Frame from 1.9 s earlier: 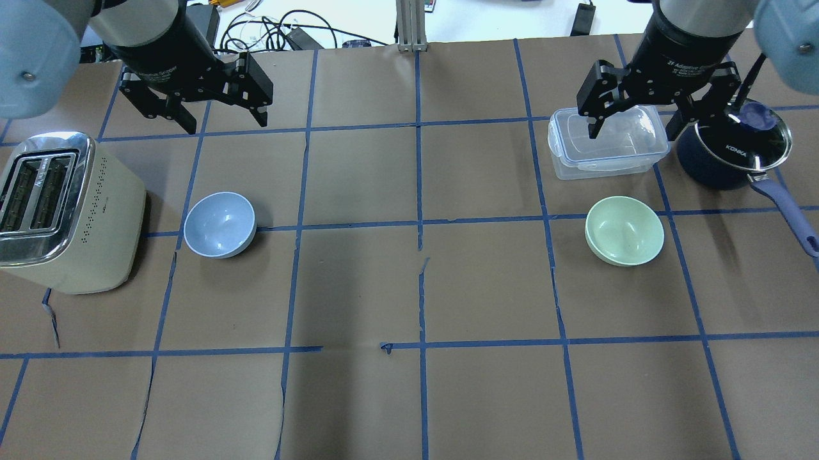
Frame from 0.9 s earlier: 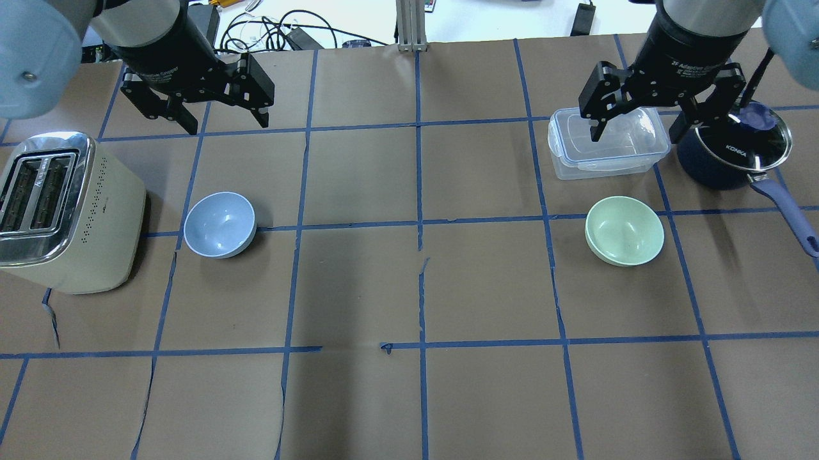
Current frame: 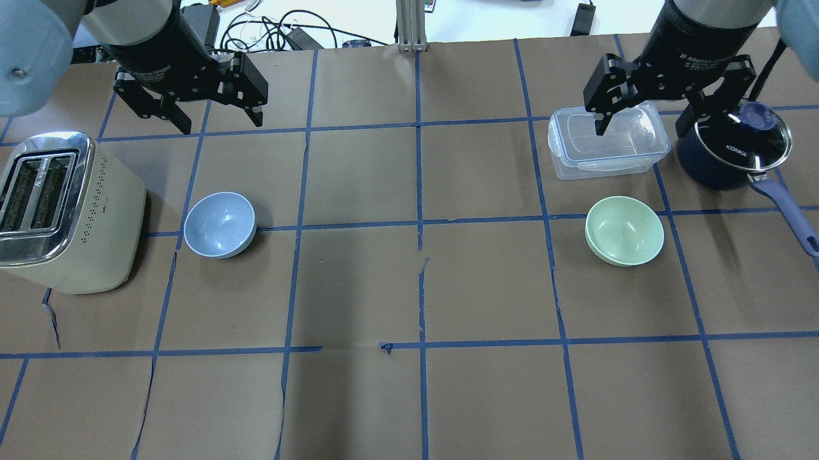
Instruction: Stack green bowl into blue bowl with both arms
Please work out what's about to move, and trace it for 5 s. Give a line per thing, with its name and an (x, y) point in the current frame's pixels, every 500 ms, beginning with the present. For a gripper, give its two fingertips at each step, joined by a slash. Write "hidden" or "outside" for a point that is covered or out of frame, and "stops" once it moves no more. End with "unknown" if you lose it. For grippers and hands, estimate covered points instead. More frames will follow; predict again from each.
blue bowl: (220, 225) (220, 225) (220, 225) (220, 225) (220, 225) (220, 225) (220, 225) (220, 225) (223, 223) (236, 212) (313, 203)
robot's left gripper: (190, 130)/(255, 122) (188, 131)/(254, 122) (186, 130)/(252, 121) (183, 128)/(249, 119) (179, 130)/(246, 122) (147, 150)/(208, 146) (146, 201)/(195, 198) (160, 213)/(205, 214) (188, 225)/(209, 226) (210, 217)/(212, 217) (286, 202)/(288, 201)
robot's right gripper: (601, 130)/(675, 132) (603, 132)/(677, 134) (603, 134)/(677, 135) (603, 135)/(677, 136) (602, 135)/(677, 136) (603, 138)/(678, 139) (604, 143)/(677, 144) (583, 150)/(646, 151) (572, 187)/(627, 188) (583, 205)/(633, 206) (575, 216)/(624, 216)

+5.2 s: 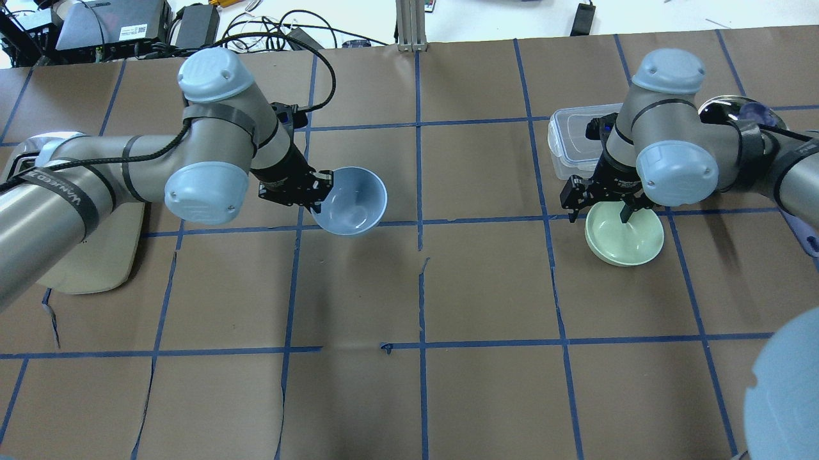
blue bowl: (349, 201) (389, 196) (410, 193) stops
green bowl: (624, 231) (625, 230) (630, 219) (632, 201) (598, 179) (554, 159) (487, 154) (440, 157) (426, 172) (415, 187) (413, 188)
robot's left gripper: (317, 205)/(320, 205) (366, 200)/(368, 199) (386, 199)/(388, 199) (381, 189)/(390, 185) (311, 159)/(357, 146) (211, 135)/(268, 126) (187, 133)/(249, 126) (189, 136)/(251, 128) stops
robot's right gripper: (574, 218)/(621, 219) (576, 223)/(613, 224) (592, 222)/(596, 222) (594, 203)/(597, 203) (576, 170)/(579, 170) (512, 154)/(515, 154) (447, 145)/(449, 146) (409, 149)/(412, 150) (389, 168)/(391, 169) (384, 176)/(392, 180) (372, 149)/(408, 166)

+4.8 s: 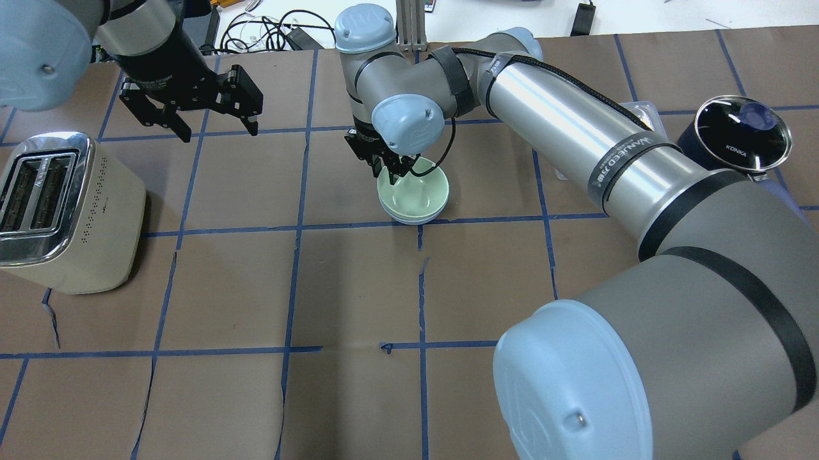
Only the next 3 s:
robot's right gripper: (376, 167)/(400, 178) (395, 124)/(440, 140) (467, 95)/(524, 104) (543, 119)/(610, 125) (563, 144)/(634, 151) (571, 156)/(643, 161) (572, 159)/(645, 165)

